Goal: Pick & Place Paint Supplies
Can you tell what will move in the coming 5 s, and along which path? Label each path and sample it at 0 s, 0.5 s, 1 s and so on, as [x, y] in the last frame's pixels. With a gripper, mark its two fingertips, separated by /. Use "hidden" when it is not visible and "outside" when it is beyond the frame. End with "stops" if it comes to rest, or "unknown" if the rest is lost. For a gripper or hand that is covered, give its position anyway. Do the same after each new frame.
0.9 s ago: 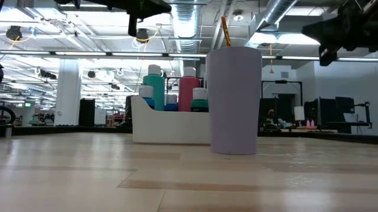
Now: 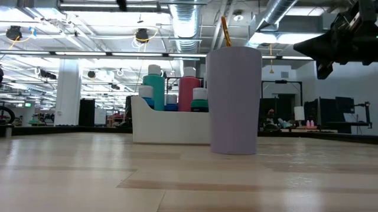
robot's left gripper: outside [119, 11]/[119, 11] [107, 37]/[107, 37] [109, 51]/[109, 51] [105, 37]/[105, 37] [99, 47]/[99, 46] stops

